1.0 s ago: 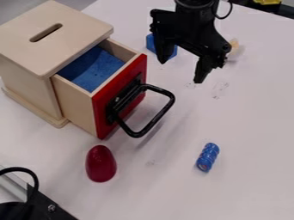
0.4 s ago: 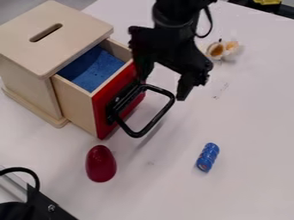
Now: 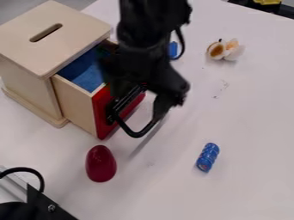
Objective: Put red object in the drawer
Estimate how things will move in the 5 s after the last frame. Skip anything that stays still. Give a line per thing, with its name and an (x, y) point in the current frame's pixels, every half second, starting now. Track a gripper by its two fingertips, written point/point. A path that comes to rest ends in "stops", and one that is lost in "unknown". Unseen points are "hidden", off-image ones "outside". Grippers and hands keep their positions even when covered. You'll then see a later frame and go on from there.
red dome-shaped object: (101, 164) (101, 164) (101, 164) (103, 164) (106, 169) (98, 150) (86, 112) (86, 66) (90, 61) (94, 66) (96, 66)
black robot gripper: (117, 99)/(156, 121) (85, 151)/(127, 171) (63, 171)/(104, 186) (82, 165)/(117, 177) (90, 170)/(120, 181) (82, 151)/(114, 161) (70, 113)/(105, 123) (69, 69)/(102, 76) (74, 63)/(105, 70) (79, 68)/(109, 76) (81, 67)/(111, 76)

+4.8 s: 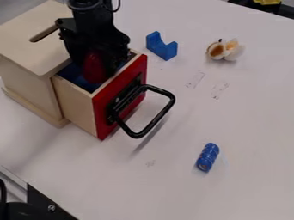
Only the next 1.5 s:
red dome-shaped object: (96, 66) (96, 67) (99, 76) (99, 79)
black robot gripper: (81, 67)/(111, 76) (81, 66)/(112, 76) (82, 62)/(118, 73) (81, 24)/(120, 34)

